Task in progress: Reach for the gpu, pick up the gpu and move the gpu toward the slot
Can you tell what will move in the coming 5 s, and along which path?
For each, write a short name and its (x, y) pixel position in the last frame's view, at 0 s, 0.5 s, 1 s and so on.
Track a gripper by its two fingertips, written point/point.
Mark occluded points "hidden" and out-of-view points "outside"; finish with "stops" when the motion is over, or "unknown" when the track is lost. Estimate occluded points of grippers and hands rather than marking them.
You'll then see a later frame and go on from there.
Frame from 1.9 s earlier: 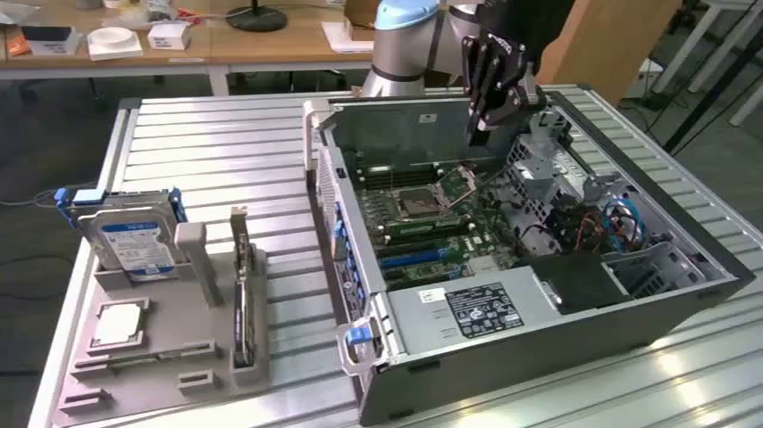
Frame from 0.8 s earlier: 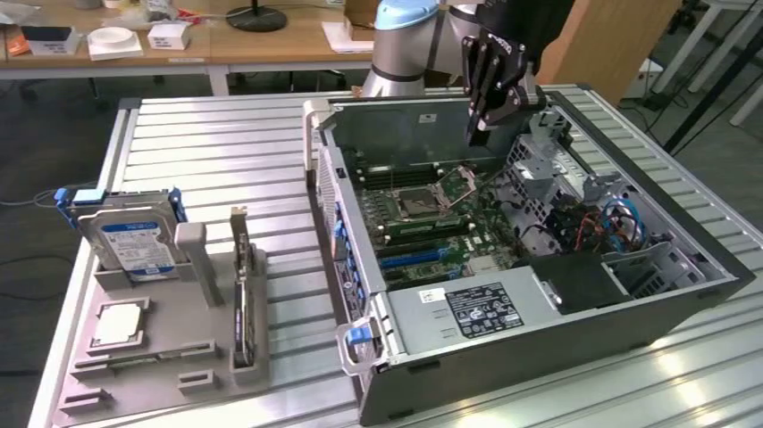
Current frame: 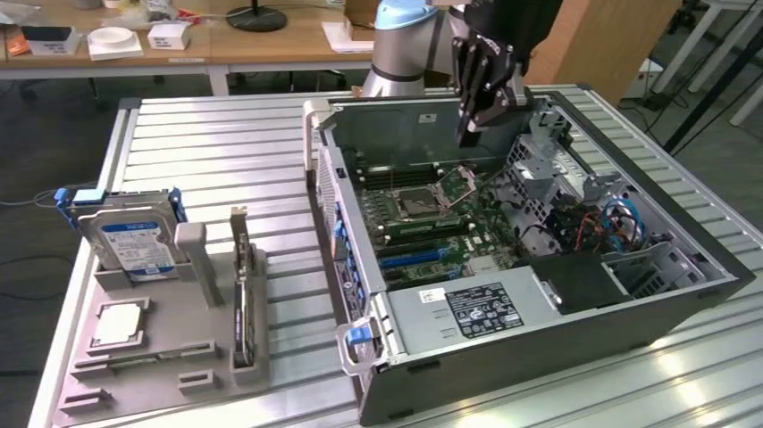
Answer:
gripper: (461, 138)/(461, 138) (448, 140)/(448, 140) (435, 142)/(435, 142) (420, 144)/(420, 145) (405, 147)/(405, 147) (390, 149)/(390, 150) (373, 152)/(373, 152) (354, 154)/(354, 155) (336, 157)/(336, 157) (316, 160)/(316, 160) (296, 162)/(296, 163)

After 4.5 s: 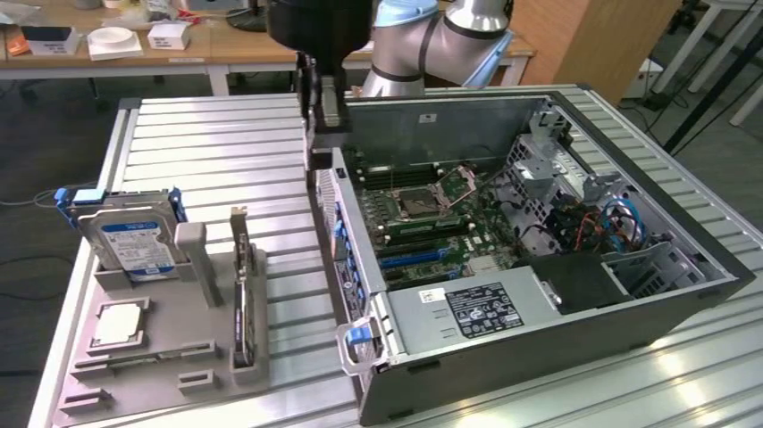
gripper: (316, 160)/(316, 160) (296, 162)/(296, 163) (275, 166)/(275, 166) (253, 169)/(254, 169) (231, 172)/(231, 173) (211, 175)/(211, 176) (211, 175)/(211, 176) (211, 175)/(211, 176) (211, 177)/(211, 177) (212, 184)/(212, 185) (214, 193)/(214, 194)

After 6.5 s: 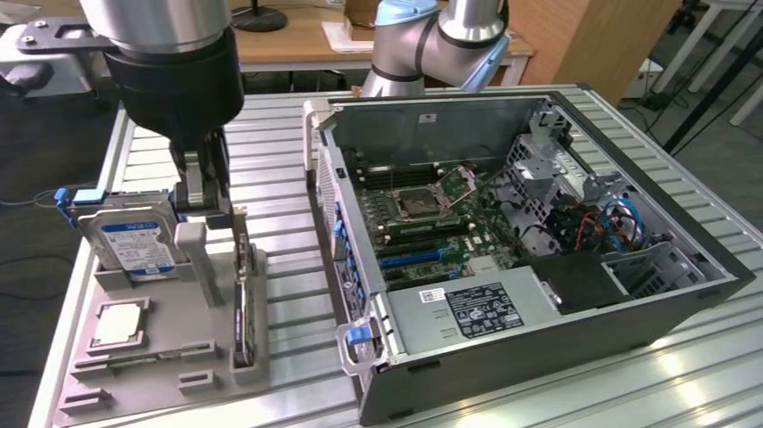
gripper: (219, 218)/(219, 218) (220, 226)/(220, 227) (222, 234)/(222, 235) (224, 242)/(224, 242) (225, 249)/(225, 249) (226, 255)/(226, 255) (227, 261)/(227, 261) (228, 266)/(228, 267) (229, 271)/(229, 272) stops

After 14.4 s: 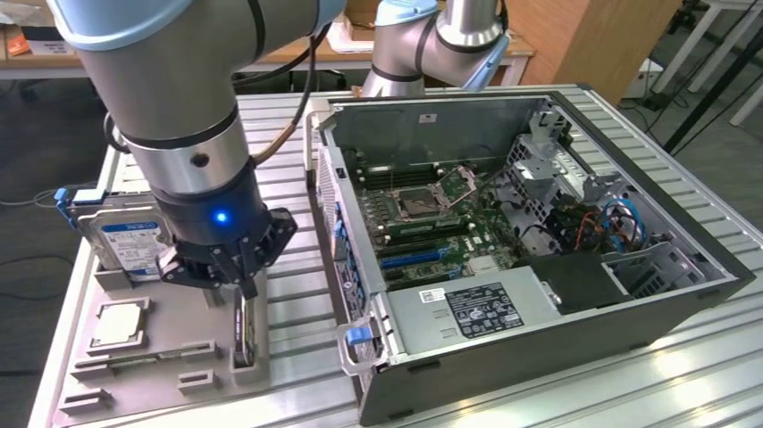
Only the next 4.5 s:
gripper: (246, 283)/(245, 283) (243, 285)/(242, 285) (241, 285)/(240, 286) (239, 284)/(238, 284) (237, 282)/(237, 282) (237, 280)/(236, 280) (237, 280)/(236, 280) (237, 280)/(236, 280) (237, 279)/(236, 280) (248, 276)/(225, 283)

